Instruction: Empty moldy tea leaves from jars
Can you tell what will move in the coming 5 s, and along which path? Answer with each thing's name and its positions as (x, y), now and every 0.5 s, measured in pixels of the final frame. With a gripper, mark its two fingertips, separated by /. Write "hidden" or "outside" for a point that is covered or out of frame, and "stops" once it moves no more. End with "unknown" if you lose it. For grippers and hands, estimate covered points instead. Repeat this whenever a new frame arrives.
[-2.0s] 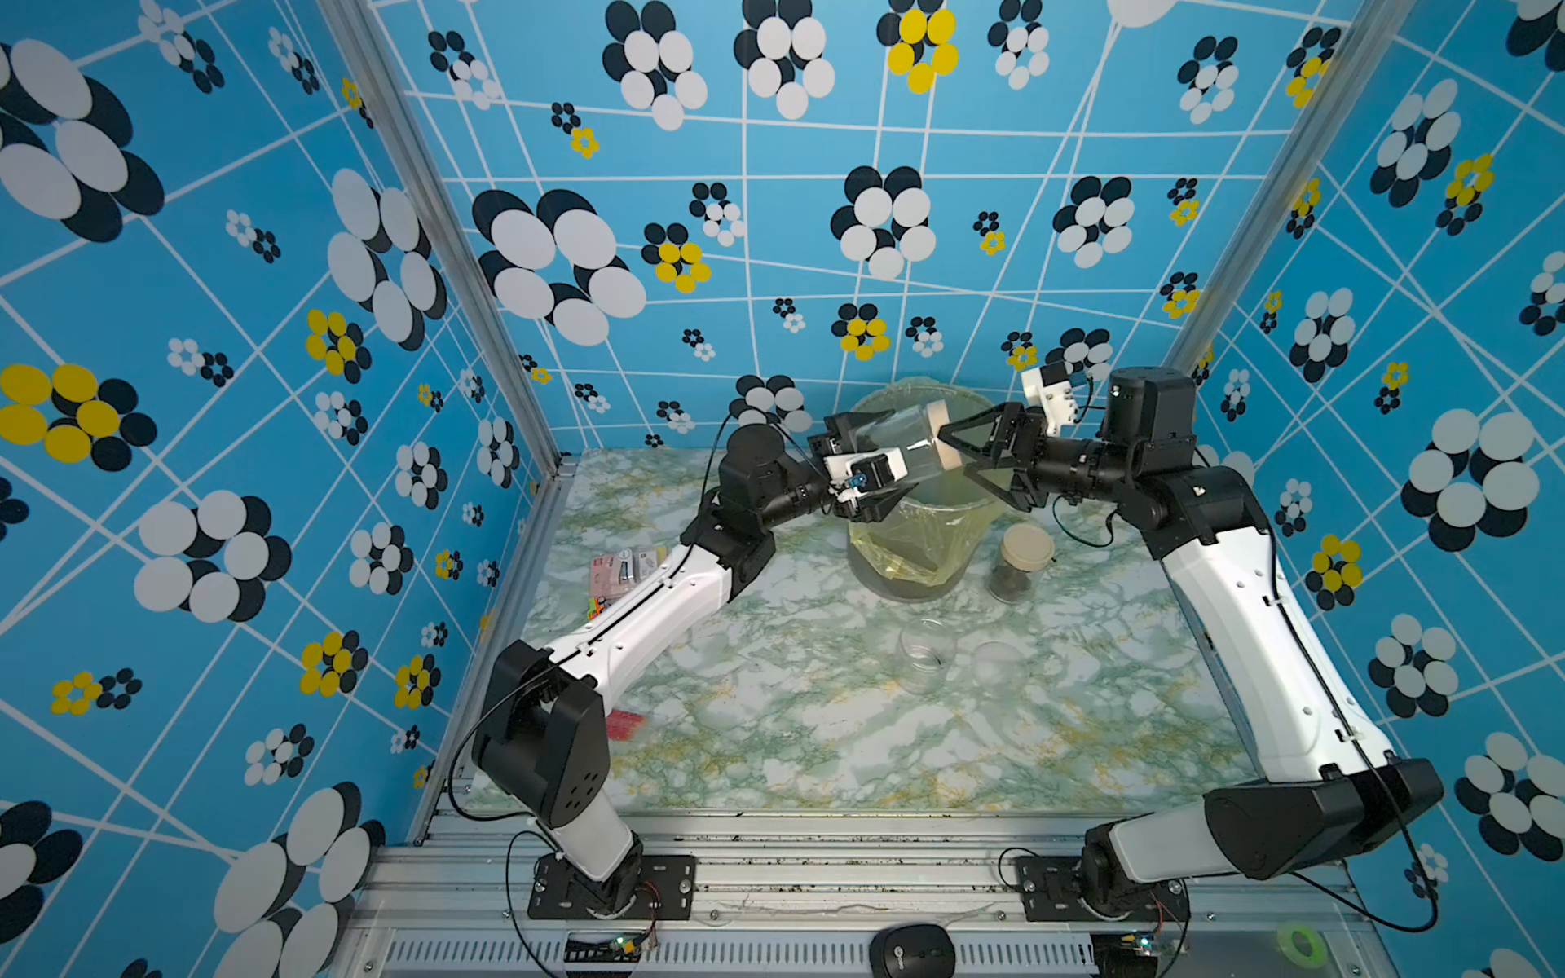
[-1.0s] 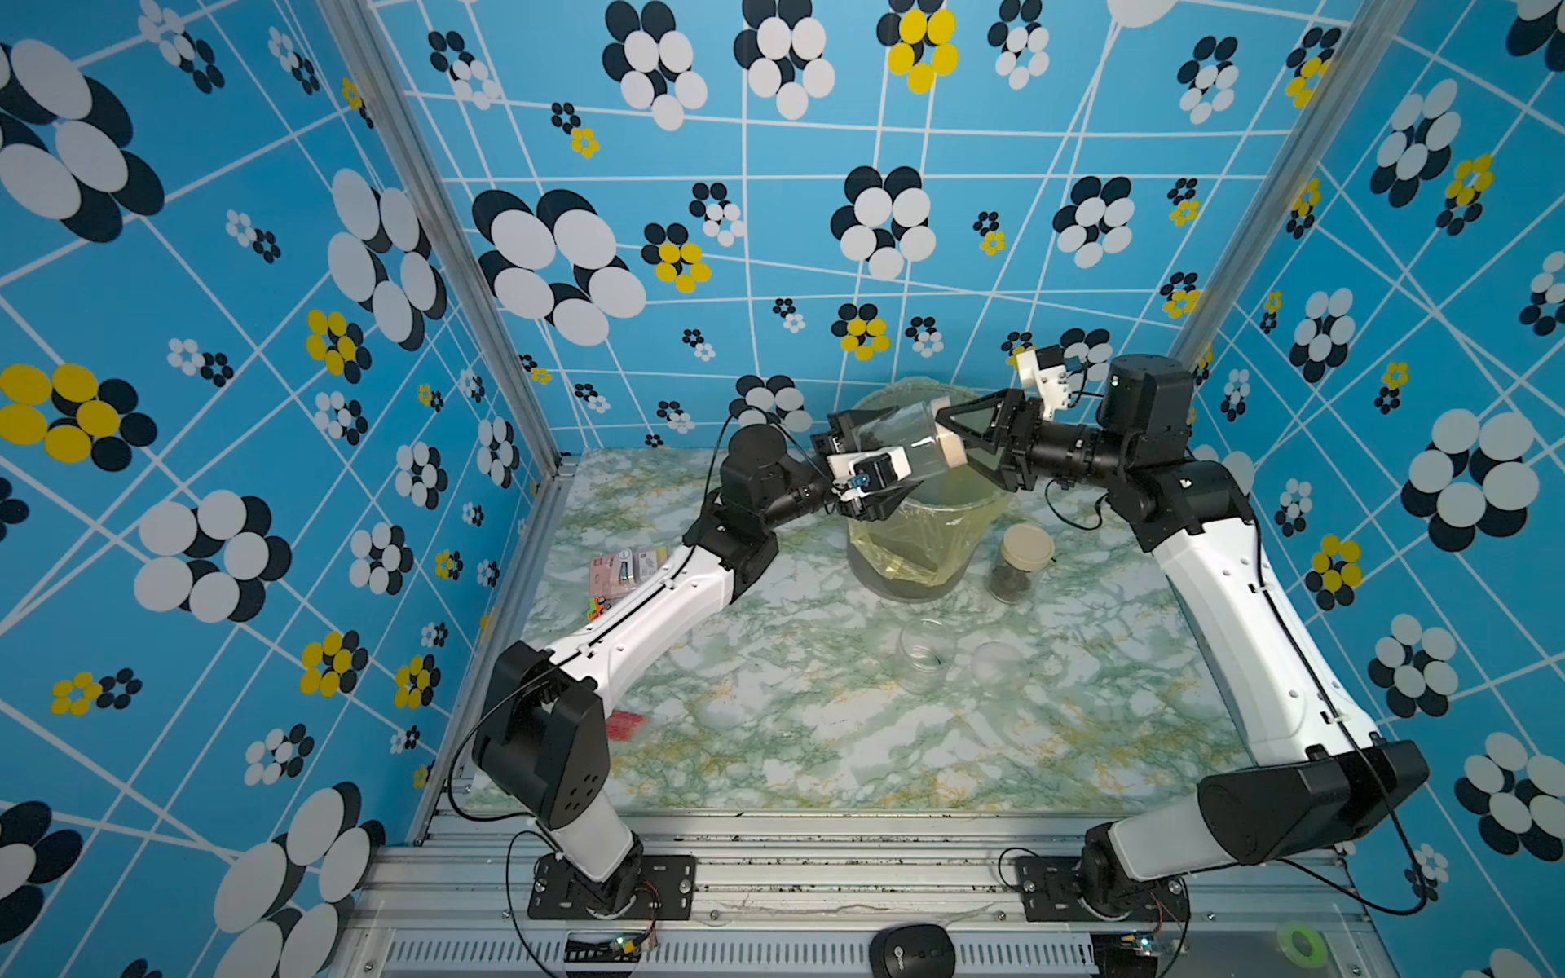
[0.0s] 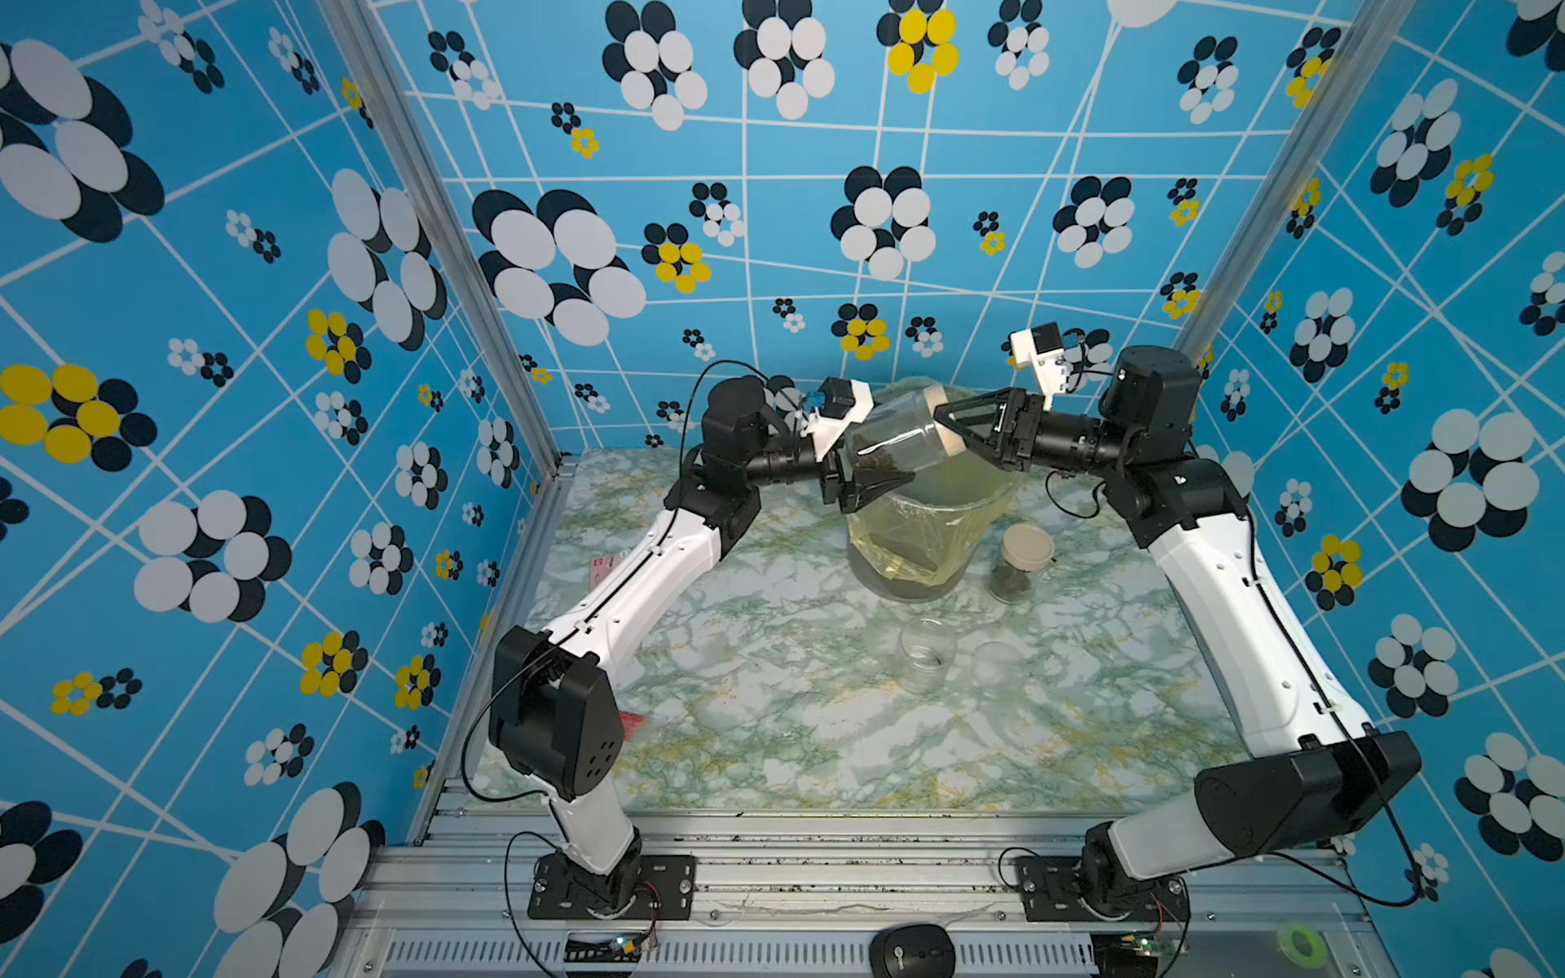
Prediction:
clear plastic jar: (897, 433) (897, 424) (895, 425) (859, 420) (804, 404) (759, 408) (754, 417) (749, 426) (747, 431) (749, 432) (761, 418)
beige jar lid: (944, 421) (944, 393) (963, 378) (972, 392) (919, 460) (844, 528) hidden hidden hidden hidden (760, 643)
robot's left gripper: (898, 413)/(914, 474) (898, 400)/(908, 454) (908, 410)/(910, 464) (854, 402)/(871, 452) (791, 379)/(832, 437) (724, 383)/(785, 434) (715, 403)/(776, 450) (711, 410)/(773, 459) (712, 414)/(773, 462) (714, 420)/(774, 469) (723, 391)/(782, 443)
robot's right gripper: (935, 414)/(944, 428) (935, 395)/(941, 399) (952, 373)/(957, 379) (977, 385)/(986, 393) (907, 463)/(926, 463) (807, 567)/(838, 552) (759, 631)/(794, 608) (745, 648)/(778, 620) (741, 660)/(774, 626) (731, 634)/(770, 596) (766, 546)/(810, 509)

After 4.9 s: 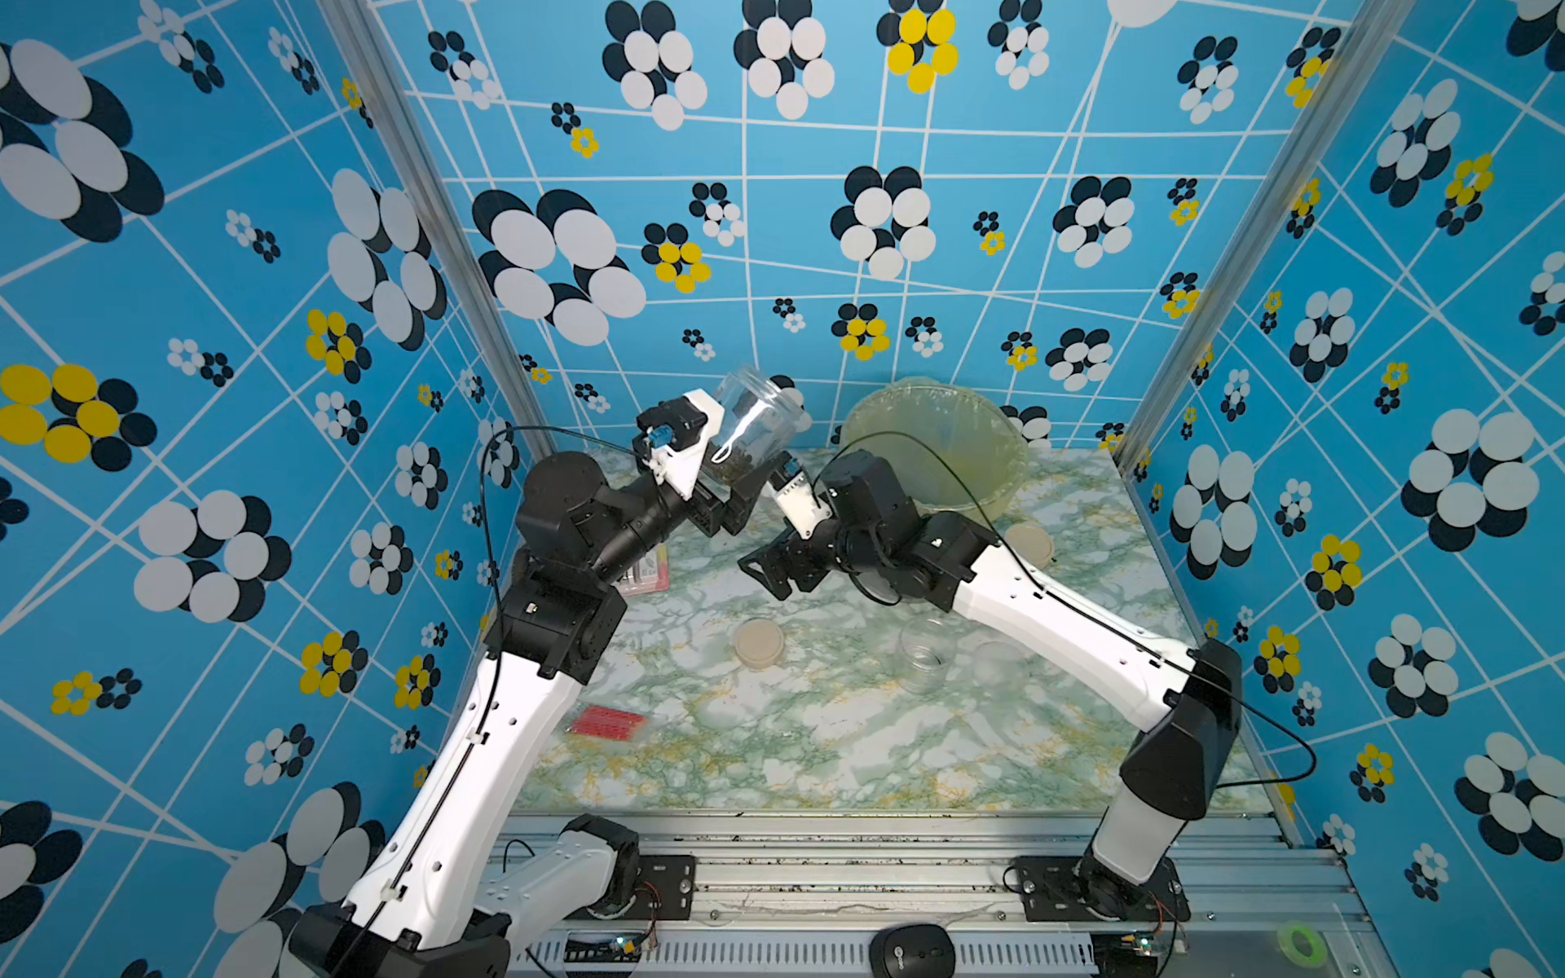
clear plastic jar: (756, 423) (778, 403) (836, 411) (862, 408) (885, 405) (888, 401) (888, 403) (890, 402) (895, 399) (900, 393) (905, 388)
robot's left gripper: (717, 402)/(777, 454) (751, 377)/(804, 431) (822, 388)/(863, 440) (849, 376)/(889, 427) (872, 377)/(910, 430) (877, 373)/(914, 426) (875, 355)/(919, 420) (876, 360)/(924, 426) (884, 360)/(937, 426) (890, 356)/(941, 419) (894, 345)/(948, 413)
robot's right gripper: (741, 565)/(784, 524) (849, 502)/(889, 485) (896, 429)/(915, 437) (885, 387)/(899, 403) (877, 362)/(890, 378) (879, 360)/(891, 377) (883, 362)/(891, 382) (889, 360)/(895, 387) (895, 351)/(897, 384) (907, 339)/(903, 378) (909, 335)/(901, 375)

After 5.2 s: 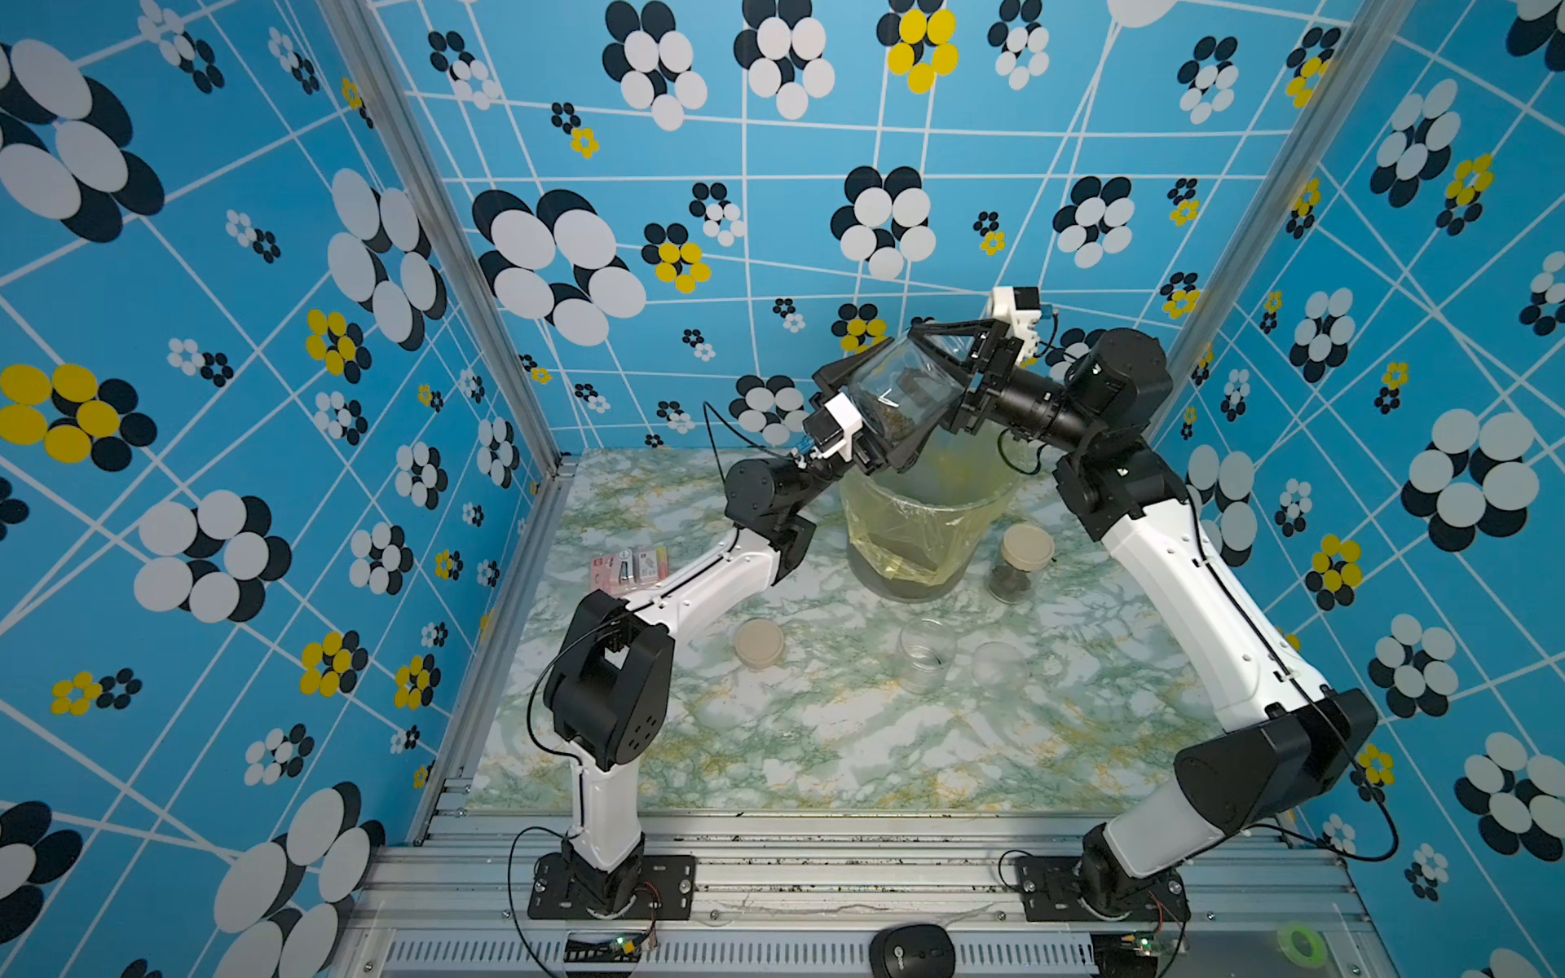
clear plastic jar: (907, 386) (907, 386) (910, 386) (916, 384) (920, 385) (923, 388) (928, 392) (930, 399) (916, 426) (911, 453) (910, 464)
robot's left gripper: (895, 342)/(948, 408) (896, 339)/(952, 412) (898, 338)/(953, 410) (898, 338)/(953, 410) (908, 337)/(956, 403) (909, 338)/(955, 402) (914, 354)/(955, 409) (919, 358)/(957, 407) (909, 373)/(949, 419) (894, 420)/(934, 461) (906, 422)/(944, 468)
robot's right gripper: (911, 332)/(902, 372) (912, 330)/(901, 371) (915, 330)/(903, 371) (921, 330)/(910, 371) (928, 327)/(916, 367) (928, 328)/(917, 368) (945, 360)/(939, 400) (996, 404)/(997, 443) (1018, 443)/(1037, 473) (1013, 460)/(1036, 489) (1016, 457)/(1046, 484)

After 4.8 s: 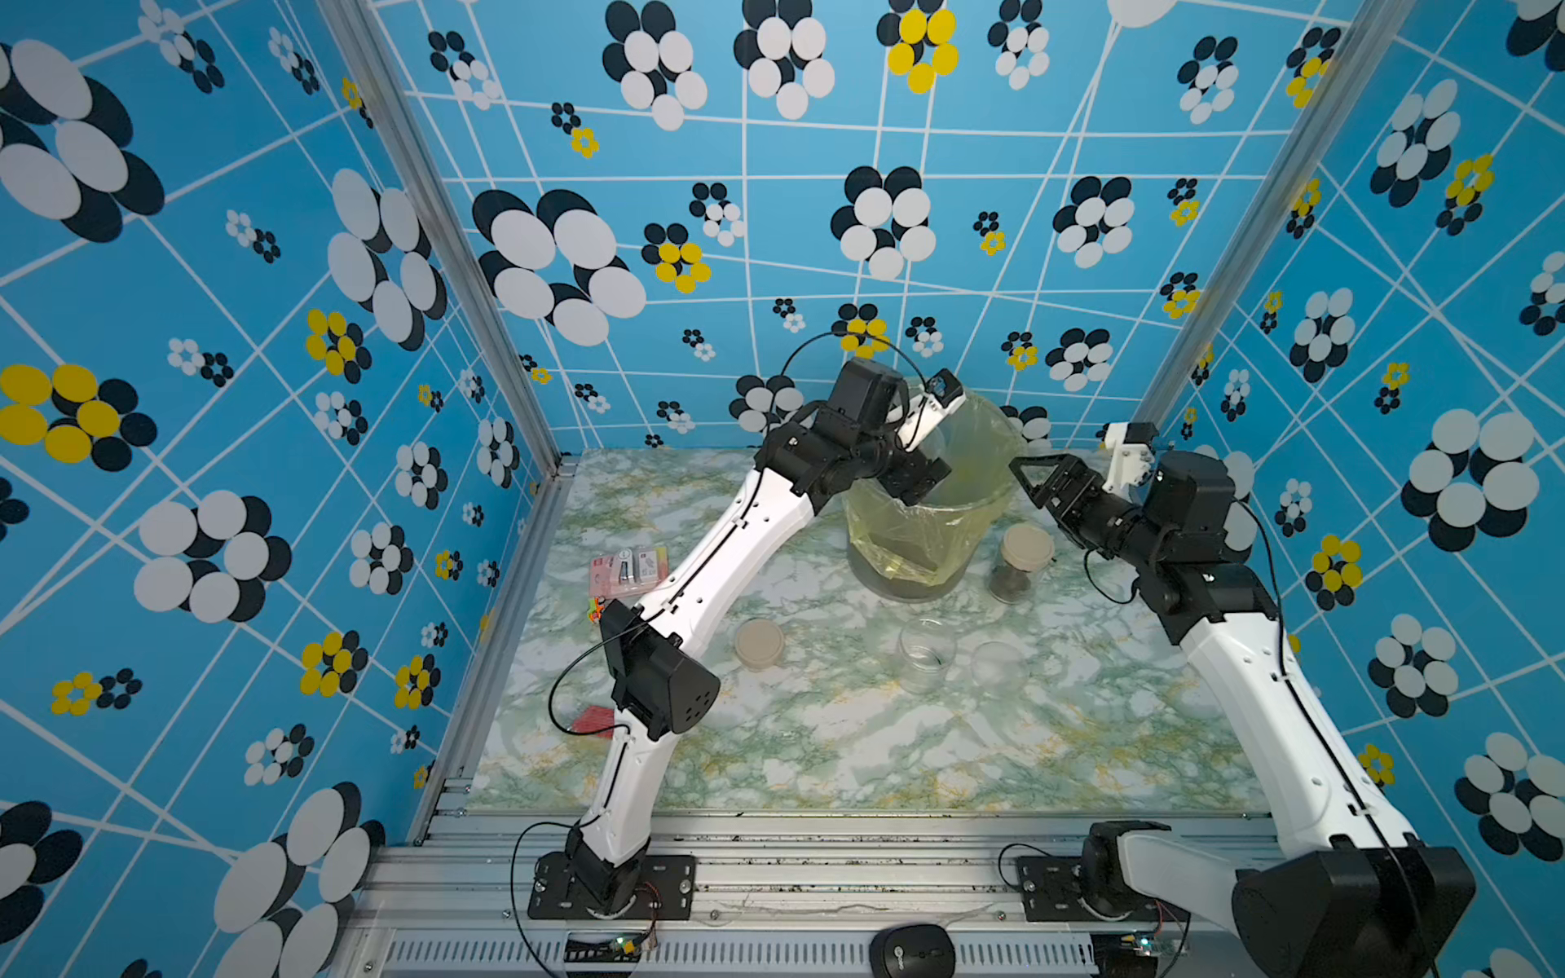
clear plastic jar: (912, 465) (907, 462) (903, 461) (899, 460) (884, 467) (863, 478) (841, 483) (842, 479) (858, 488) (874, 497) (850, 478)
bin with yellow liner: (927, 487) (927, 487) (914, 491) (900, 495) (876, 508) (858, 521) stops
robot's left gripper: (908, 424)/(946, 470) (902, 420)/(942, 464) (900, 423)/(939, 467) (897, 418)/(937, 463) (882, 419)/(922, 464) (860, 439)/(899, 484) (829, 445)/(871, 487) (835, 448)/(879, 483) (838, 445)/(882, 482) (837, 438)/(868, 490) (858, 444)/(885, 498)
robot's right gripper: (1013, 463)/(1042, 493) (1015, 463)/(1041, 483) (997, 457)/(1017, 469) (970, 469)/(985, 475) (947, 475)/(956, 477) (921, 482)/(952, 485) (939, 478)/(978, 485) (948, 483)/(986, 490) stops

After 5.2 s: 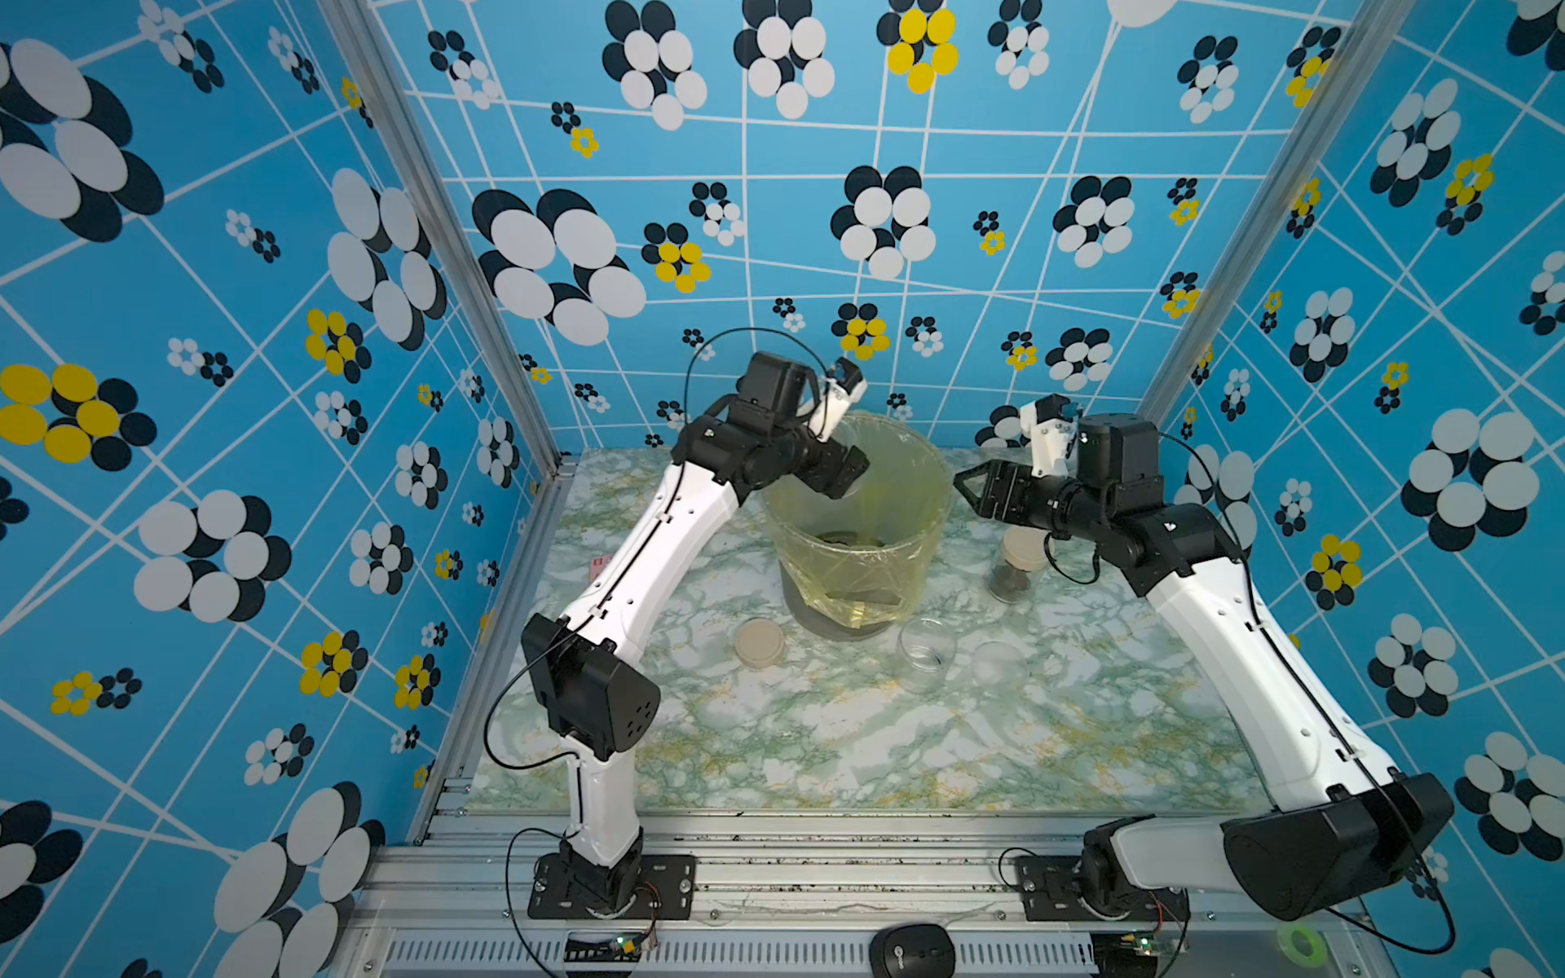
clear plastic jar: (829, 462) (839, 447) (833, 436) (861, 469) (872, 488) (839, 460) (842, 447) (837, 445) (840, 470) stops
robot's left gripper: (824, 434)/(869, 467) (828, 429)/(867, 435) (817, 411)/(845, 402) (864, 428)/(909, 477) (868, 429)/(887, 492) (831, 427)/(875, 457) (848, 409)/(897, 444) (818, 421)/(858, 429) (840, 441)/(885, 483) (827, 437)/(874, 471) (826, 438)/(872, 461)

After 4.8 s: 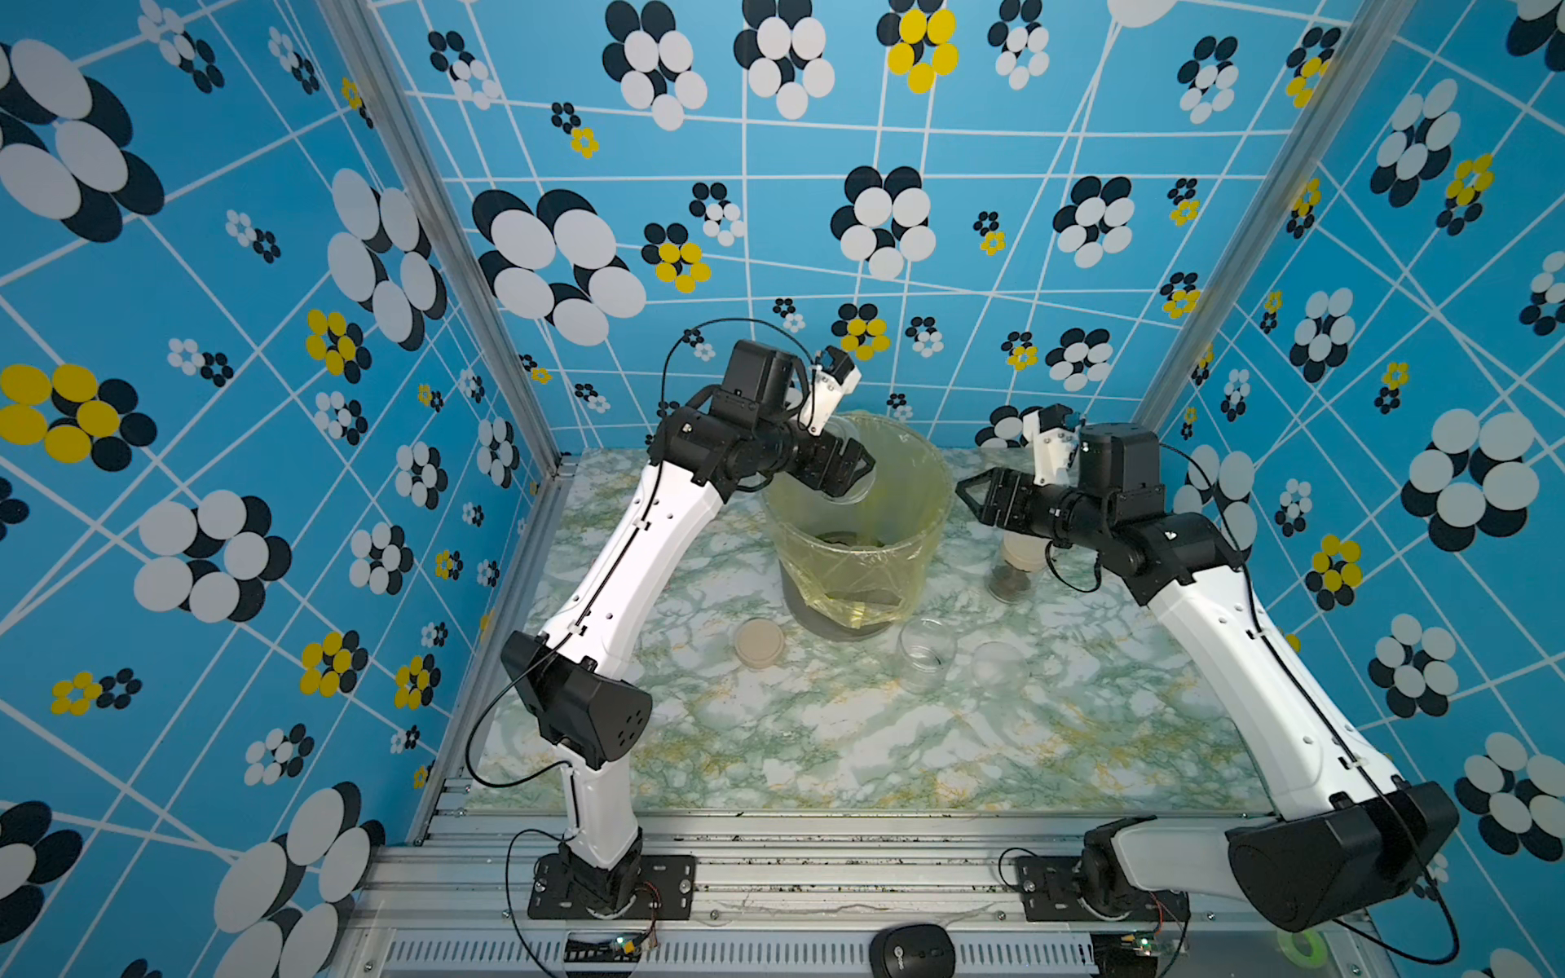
clear plastic jar: (836, 465) (832, 463) (826, 453) (828, 393) (849, 384) (864, 382) (870, 389) (876, 396) (865, 429) (845, 474) (763, 549)
robot's left gripper: (822, 436)/(869, 463) (821, 439)/(867, 462) (811, 423)/(860, 445) (814, 365)/(861, 385) (837, 353)/(880, 377) (856, 360)/(898, 388) (867, 365)/(909, 395) (878, 366)/(918, 397) (869, 382)/(918, 419) (744, 414)/(817, 453) (505, 510)/(607, 531)
robot's right gripper: (959, 487)/(994, 496) (957, 488)/(992, 497) (950, 470)/(978, 489) (966, 399)/(951, 436) (951, 372)/(930, 404) (919, 365)/(904, 398) (905, 352)/(892, 387) (902, 351)/(891, 383) (903, 367)/(900, 400) (869, 406)/(889, 421) (712, 535)/(752, 511)

